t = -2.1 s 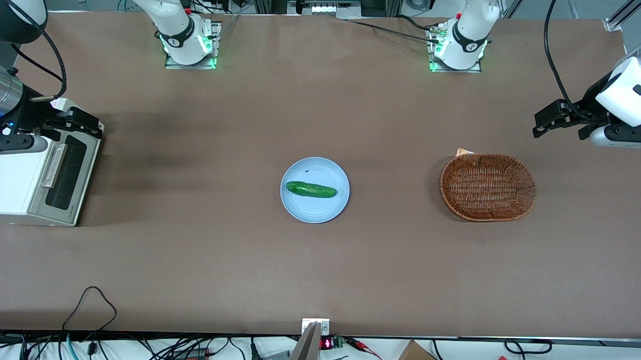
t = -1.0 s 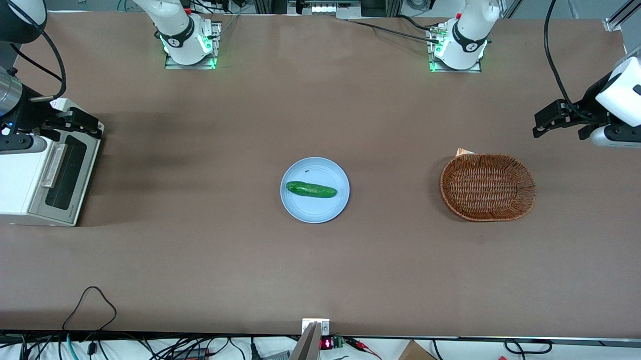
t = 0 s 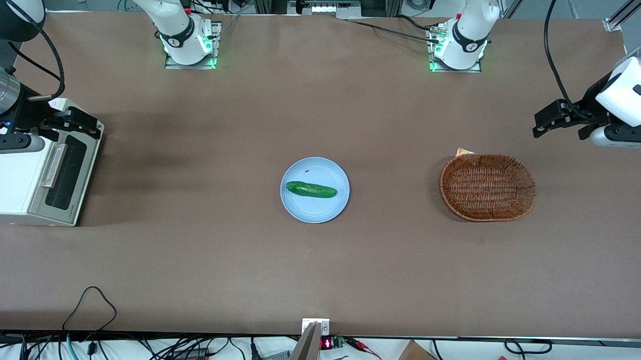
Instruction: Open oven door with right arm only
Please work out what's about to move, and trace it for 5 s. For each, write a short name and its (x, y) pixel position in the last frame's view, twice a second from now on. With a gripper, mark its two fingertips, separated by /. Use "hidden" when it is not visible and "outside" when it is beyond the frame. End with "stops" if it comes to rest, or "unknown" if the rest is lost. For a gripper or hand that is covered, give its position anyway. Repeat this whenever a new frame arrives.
gripper: (60, 138)/(98, 136) (69, 139)/(92, 138) (80, 139)/(85, 139) (83, 135)/(83, 135) (75, 132)/(75, 132) (55, 126)/(56, 126) (40, 158)/(41, 158) (52, 164)/(52, 164) stops

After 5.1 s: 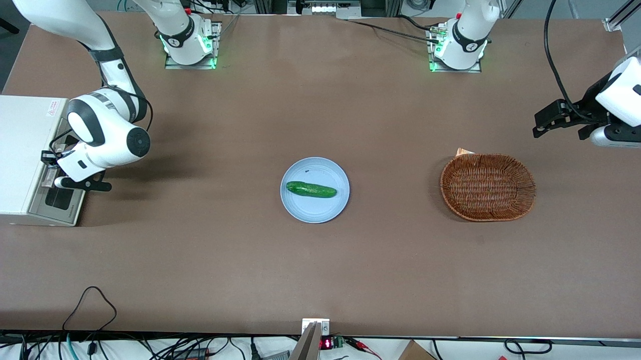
toaster oven door: (65, 175) (66, 175) (72, 175) (81, 176) (90, 177) (95, 178) (99, 179) (101, 180) (104, 181) stops
gripper: (51, 166)/(51, 166) (53, 166)/(53, 166) (68, 169)/(68, 169) (86, 172)/(87, 173) (101, 176)/(101, 176) (111, 179)/(111, 179) (121, 181)/(121, 181) (125, 182)/(126, 182) (129, 183)/(130, 184) (133, 186)/(134, 186) (134, 186)/(134, 186)

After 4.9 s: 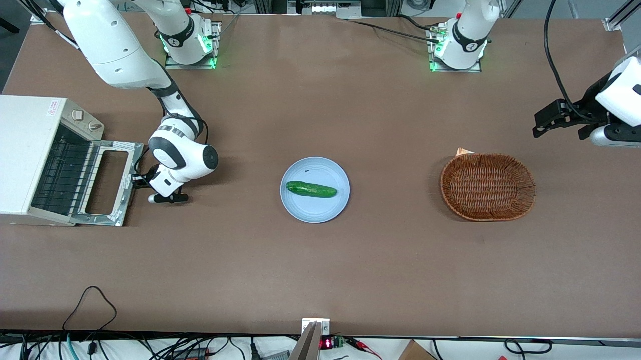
gripper: (134, 186)/(134, 186) (134, 186)/(135, 186) (142, 187)/(143, 188) (147, 183)/(147, 183) (132, 173)/(144, 174) (105, 166)/(140, 168) (86, 152)/(121, 156) (83, 141)/(119, 141) (77, 133)/(114, 135) (74, 132)/(111, 135) (76, 128)/(113, 130)

